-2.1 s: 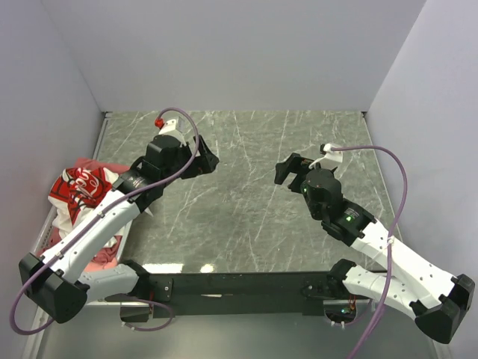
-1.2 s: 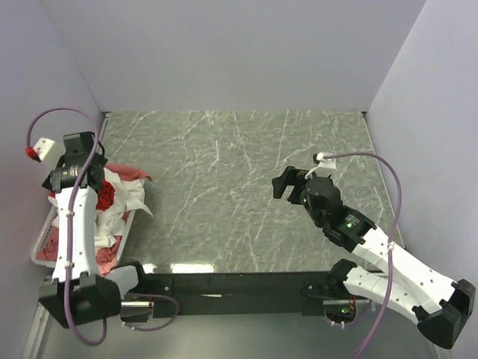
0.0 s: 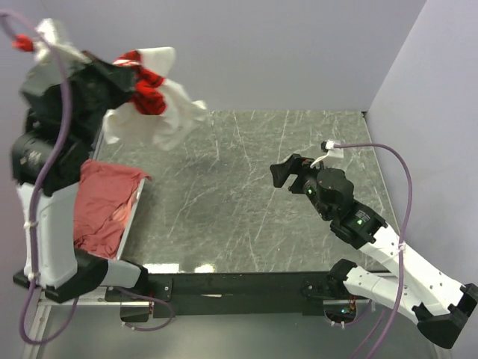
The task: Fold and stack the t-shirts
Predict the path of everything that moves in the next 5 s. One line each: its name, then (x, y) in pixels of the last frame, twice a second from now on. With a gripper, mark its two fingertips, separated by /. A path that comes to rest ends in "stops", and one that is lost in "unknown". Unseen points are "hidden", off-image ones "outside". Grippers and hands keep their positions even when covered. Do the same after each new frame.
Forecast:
white Coca-Cola t-shirt: (153, 103) (227, 161) (241, 182) (242, 182) (242, 180) (246, 176) (261, 170) (271, 164) (276, 159) (275, 142) (264, 143)
robot's left gripper: (134, 69)/(134, 69) (209, 146)/(229, 139) (178, 193)/(190, 182) (183, 194)/(195, 183) (183, 192)/(196, 180) (189, 191)/(200, 181) (211, 199)/(226, 192) (216, 196)/(234, 188) (233, 188)/(233, 188) (210, 131)/(210, 131) (180, 90)/(180, 90)
robot's right gripper: (272, 165)/(295, 168) (269, 168)/(291, 172) (241, 218)/(258, 218) (222, 216)/(235, 216) (229, 211)/(232, 211) (269, 180)/(269, 180) (310, 144)/(310, 144) (323, 124)/(323, 124) (337, 110)/(337, 110) (365, 79)/(365, 79) (432, 82)/(432, 82)

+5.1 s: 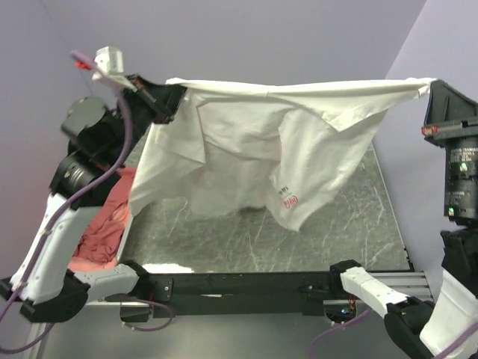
white Coca-Cola t-shirt: (263, 144) (256, 98) (250, 77) (250, 159) (250, 166) (250, 166) (250, 166) (250, 166) (250, 166) (259, 155) (282, 179)
robot's left gripper: (185, 84)/(185, 84) (198, 65)/(198, 65) (179, 48)/(179, 48) (188, 197)/(202, 187) (174, 212)/(183, 202) (176, 219)/(182, 211) (177, 213)/(183, 206) (177, 211)/(182, 205) (181, 212)/(181, 212) (163, 148)/(163, 148) (110, 102)/(110, 102)
robot's right gripper: (433, 74)/(433, 74) (331, 25)/(331, 25) (384, 63)/(384, 63) (328, 197)/(328, 197) (329, 187)/(329, 187) (327, 185)/(327, 185) (328, 184)/(328, 184) (328, 184)/(328, 184) (328, 183)/(328, 183) (361, 138)/(361, 138) outside

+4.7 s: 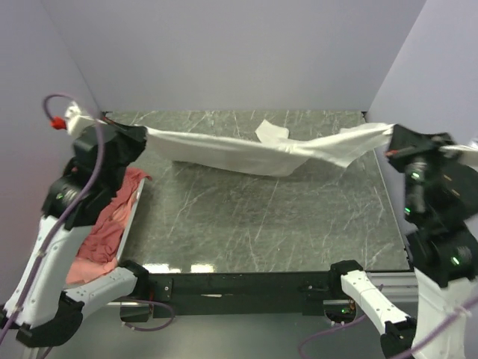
white Coca-Cola t-shirt: (263, 150) (291, 193) (254, 153) (248, 128) (258, 131) (258, 163) (258, 169) (258, 170) (259, 170) (262, 172) (264, 173)
robot's left gripper: (144, 127)/(144, 127) (113, 90)/(113, 90) (165, 51)/(165, 51) (126, 10)/(126, 10) (170, 166)/(170, 166) (171, 192)/(171, 192) (172, 193)/(172, 193) (176, 193)/(176, 193) (176, 192)/(176, 192) (173, 204)/(174, 204) (180, 210)/(180, 210)
robot's right gripper: (398, 124)/(398, 124) outside (351, 38)/(351, 38) (393, 9)/(393, 9) (327, 178)/(327, 179) (315, 197)/(327, 210) (329, 201)/(341, 215) (331, 210)/(339, 219) (333, 211)/(333, 211) (346, 200)/(353, 208) (332, 210)/(346, 227)

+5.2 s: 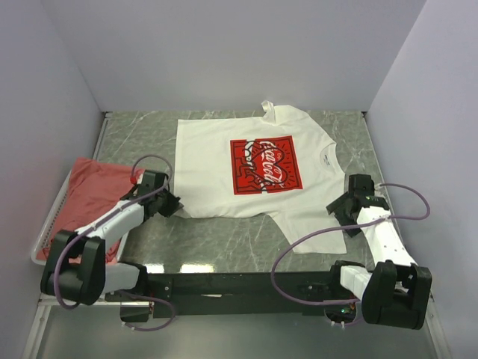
white Coca-Cola t-shirt: (264, 173) (264, 171) (264, 171) (263, 172) (262, 173) (262, 168) (261, 163) (260, 159) stops
robot's left gripper: (181, 205)/(181, 205) (184, 186)/(184, 186) (183, 188)/(183, 188) (177, 200)/(177, 200) (182, 221)/(182, 221) (182, 202)/(182, 202) (181, 185)/(181, 185) (181, 178)/(181, 178) (178, 177)/(178, 177) (177, 174)/(177, 174) (165, 179)/(176, 167)
robot's right gripper: (331, 215)/(344, 231) (325, 227)/(337, 242) (325, 237)/(325, 237) (333, 222)/(333, 222) (337, 214)/(337, 214) (331, 189)/(331, 189) (325, 162)/(325, 162) (320, 155)/(320, 155) (320, 153)/(320, 153) (319, 150)/(319, 150) (312, 138)/(324, 148)

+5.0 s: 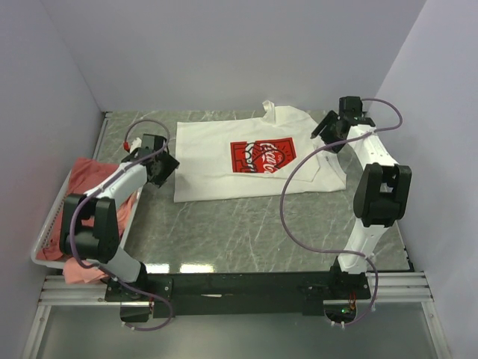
robot's left gripper: (166, 180)/(176, 168) (184, 195)/(189, 190) (182, 202)/(187, 198) (182, 202)/(187, 198) (182, 202)/(187, 198) (182, 203)/(187, 198) (182, 202)/(187, 197) (182, 201)/(187, 196) (183, 198)/(188, 193) (183, 197)/(189, 191) (183, 193)/(189, 187)
robot's right gripper: (312, 138)/(323, 148) (307, 176)/(316, 182) (305, 176)/(312, 181) (307, 179)/(310, 181) (305, 162)/(305, 162) (289, 149)/(289, 149) (284, 139)/(284, 139) (273, 140)/(285, 143) (299, 150)/(301, 151) (297, 151)/(298, 152) (301, 125)/(308, 128)

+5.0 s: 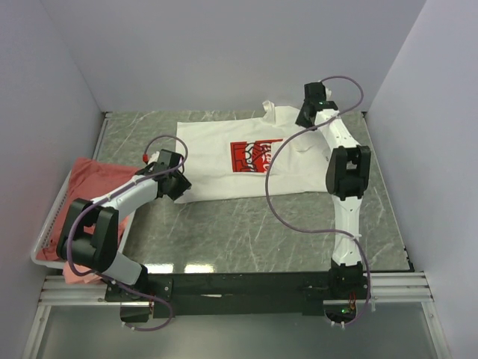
robot's left gripper: (183, 193)/(189, 187) (183, 192)/(190, 186) (184, 191)/(190, 186) (184, 191)/(190, 186) (185, 191)/(191, 185) (185, 191)/(191, 185) (185, 191)/(191, 185) (185, 190)/(191, 185) (185, 189)/(191, 184) (177, 180)/(183, 174) (186, 183)/(188, 181)
robot's right gripper: (301, 126)/(306, 128) (303, 151)/(311, 154) (296, 152)/(303, 158) (299, 147)/(303, 152) (299, 145)/(302, 149) (299, 147)/(302, 151) (299, 151)/(301, 154) (301, 144)/(301, 144) (305, 134)/(306, 134) (307, 126)/(315, 137) (311, 170)/(321, 181)

